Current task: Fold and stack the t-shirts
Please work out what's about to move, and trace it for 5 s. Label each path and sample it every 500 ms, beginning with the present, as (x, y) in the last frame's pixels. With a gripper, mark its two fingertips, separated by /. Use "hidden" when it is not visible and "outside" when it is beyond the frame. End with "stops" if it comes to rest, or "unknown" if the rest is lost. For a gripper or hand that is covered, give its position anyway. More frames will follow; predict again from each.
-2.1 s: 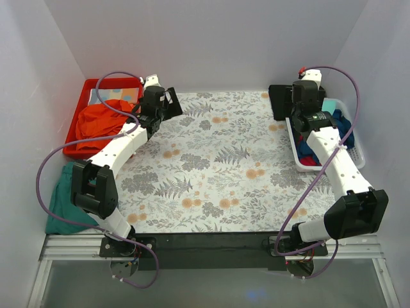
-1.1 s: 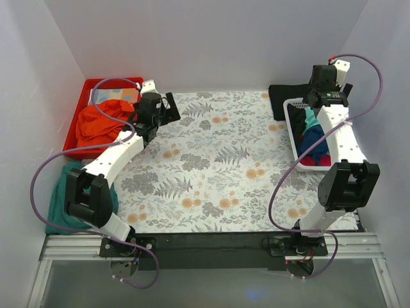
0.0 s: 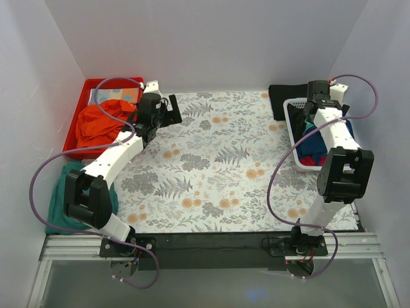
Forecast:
navy blue t-shirt with cartoon print: (324, 139) (324, 140) (322, 137) (309, 118) (256, 102) (237, 134) (219, 165) (219, 165) (219, 165) (211, 147) (197, 116)
turquoise t-shirt: (318, 123) (325, 116) (325, 116) hidden (323, 127) stops
robot's left gripper: (158, 118)/(180, 113) (160, 114)/(182, 110) (160, 115)/(182, 111) (160, 117)/(182, 112) (154, 119)/(176, 112) (146, 132)/(166, 123) (163, 148)/(180, 144) (172, 165)/(186, 163) (180, 167)/(182, 166) (171, 121)/(172, 121) (140, 72)/(142, 72)
robot's right gripper: (321, 124)/(338, 130) (328, 143)/(336, 146) (331, 143)/(331, 143) (310, 98)/(310, 98) (247, 88)/(247, 88) (231, 156)/(237, 153) (239, 159)/(252, 155) (235, 162)/(247, 159) (243, 167)/(248, 166) (249, 152)/(249, 152) (259, 105)/(259, 105)

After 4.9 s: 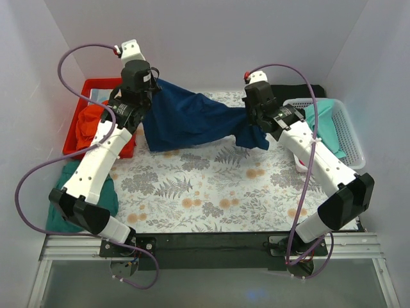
navy blue t-shirt with cartoon print: (197, 120) (192, 120) (186, 127) (195, 131) (204, 135) (204, 135) (204, 135) (204, 135) (204, 136) (203, 135) (197, 135)
robot's left gripper: (148, 78)/(149, 78) (94, 59)/(95, 58) (128, 58)/(129, 57) (149, 102)/(165, 96) (148, 117)/(162, 111) (165, 172)/(177, 167) (161, 181)/(170, 176) (163, 182)/(170, 179) (164, 183)/(165, 182) (155, 168)/(156, 168) (137, 137)/(138, 136)
robot's right gripper: (255, 114)/(255, 114) (281, 96)/(281, 96) (266, 127)/(266, 127) (258, 126)/(268, 126) (262, 125)/(276, 125) (261, 143)/(274, 143) (261, 148)/(274, 148) (263, 148)/(276, 148) (264, 150)/(276, 150) (263, 150)/(276, 151) (255, 163)/(269, 162)

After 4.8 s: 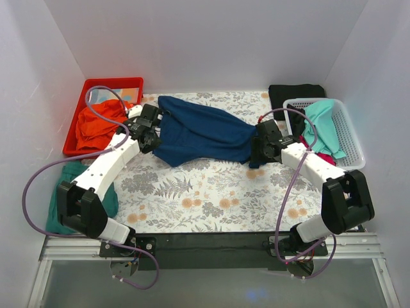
navy blue t-shirt with cartoon print: (202, 133) (187, 139) (180, 143) (176, 144) (178, 142) (184, 137) (185, 135) (184, 135) (184, 135) (186, 133) (195, 127)
robot's left gripper: (151, 147)/(152, 147) (106, 116)/(107, 115) (110, 130)/(111, 129) (113, 138)/(114, 137) (113, 140)/(114, 139) (124, 139)/(125, 138) (127, 137)/(128, 136) (127, 139)/(128, 138) (125, 140)/(126, 139) stops
robot's right gripper: (256, 159)/(270, 159) (253, 165)/(266, 164) (234, 177)/(245, 172) (214, 172)/(223, 165) (223, 162)/(232, 156) (237, 132)/(247, 129) (248, 137)/(261, 135) (257, 141)/(269, 141) (249, 143)/(260, 144) (242, 149)/(245, 149) (250, 149)/(250, 149)

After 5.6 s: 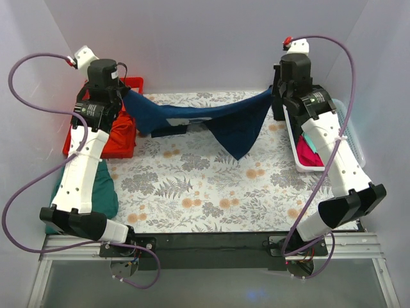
navy blue t-shirt with cartoon print: (205, 119) (198, 103) (188, 112) (192, 130) (204, 75) (190, 102) (197, 158) (206, 167) (207, 161) (207, 159) (207, 163)
robot's left gripper: (116, 85)/(117, 84) (96, 31)/(97, 30) (48, 7)/(50, 6) (127, 9)/(128, 8) outside outside (142, 48)/(143, 47) (164, 88)/(165, 87) (161, 75)/(162, 74) (153, 82)/(154, 82) (147, 102)/(148, 101)
robot's right gripper: (280, 83)/(280, 83) (302, 70)/(302, 70) (330, 70)/(330, 70) (293, 68)/(293, 68) (314, 59)/(314, 59) (352, 64)/(352, 64) (288, 106)/(288, 106) (283, 119)/(283, 119) (277, 102)/(277, 102) (281, 117)/(281, 117) (282, 125)/(282, 125)

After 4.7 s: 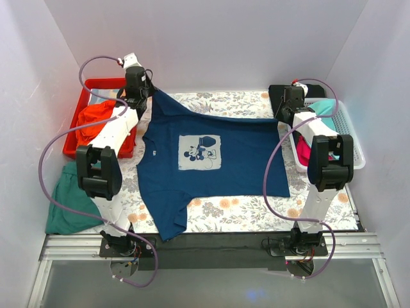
navy blue t-shirt with cartoon print: (207, 160) (207, 166) stops
robot's left gripper: (150, 85)/(151, 84) (146, 110)/(147, 109) (145, 121)/(146, 121) (145, 131)/(146, 130) (148, 134)/(149, 133) (148, 121)/(149, 120) (148, 125)/(149, 125) (146, 130)/(147, 129) (144, 132)/(145, 132) (144, 137)/(145, 137) (144, 137)/(145, 136)
robot's right gripper: (282, 117)/(282, 117) (279, 132)/(279, 132) (281, 138)/(281, 138) (278, 144)/(281, 145) (231, 124)/(237, 124) (191, 144)/(195, 142) (166, 143)/(172, 140) (165, 150)/(173, 145) (162, 153)/(169, 149) (168, 149)/(168, 149) (169, 147)/(169, 147)

